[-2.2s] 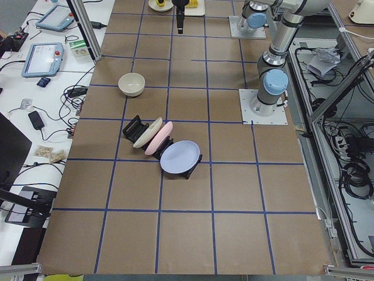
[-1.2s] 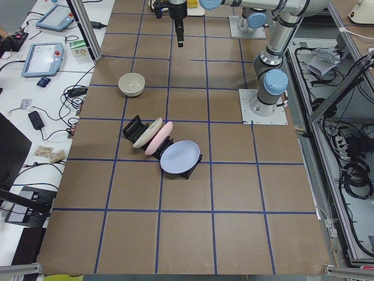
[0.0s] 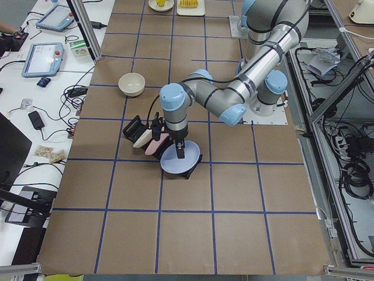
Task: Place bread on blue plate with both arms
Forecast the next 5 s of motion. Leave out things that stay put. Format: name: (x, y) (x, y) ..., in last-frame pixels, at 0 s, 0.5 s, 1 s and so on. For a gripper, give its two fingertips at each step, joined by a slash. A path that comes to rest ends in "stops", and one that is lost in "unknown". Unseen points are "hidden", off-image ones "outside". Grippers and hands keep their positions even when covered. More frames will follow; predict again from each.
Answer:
blue plate: (180, 157) (180, 157) (180, 157) (181, 156) (182, 156) (183, 155) (187, 151) (192, 145) (193, 114) (191, 80) (183, 70)
robot's left gripper: (182, 158)/(181, 141) (174, 177)/(180, 160) (170, 179)/(178, 163) (170, 180)/(176, 164) (173, 174)/(174, 170) (174, 171)/(174, 171) (176, 168)/(176, 168) (183, 161)/(183, 161) (191, 131)/(191, 131) (185, 94)/(185, 94) (168, 70)/(168, 70)
robot's right gripper: outside outside outside (189, 3)/outside (189, 6)/outside (189, 9)/(190, 2) (189, 8)/(190, 5) (185, 2)/(185, 1) outside outside outside

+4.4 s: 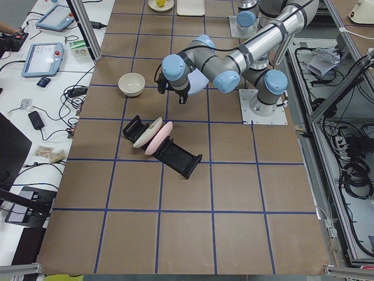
blue plate: (192, 81) (184, 71) (176, 61) (173, 56) stops
yellow ridged bread: hidden hidden hidden hidden (169, 2) (170, 17) (171, 35) (173, 44) (175, 52) (176, 57) (176, 58)
robot's left gripper: (187, 98)/(187, 98) (169, 71)/(169, 71) (168, 65)/(168, 65) (172, 66)/(172, 66) (169, 66)/(169, 57) (172, 54)/(175, 42) (178, 42)/(180, 31) stops
robot's right gripper: outside outside outside (171, 2)/(171, 1) (172, 6)/(172, 5) (173, 18)/(173, 17) (172, 37)/(173, 36) (174, 49)/(175, 48) (176, 56)/(177, 55) (177, 59)/(178, 55) (175, 56)/(177, 51)

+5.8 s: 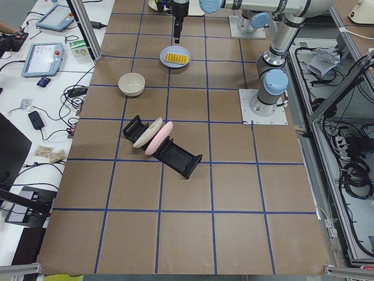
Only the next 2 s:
robot's right gripper: (170, 20)/(173, 12) outside outside stops

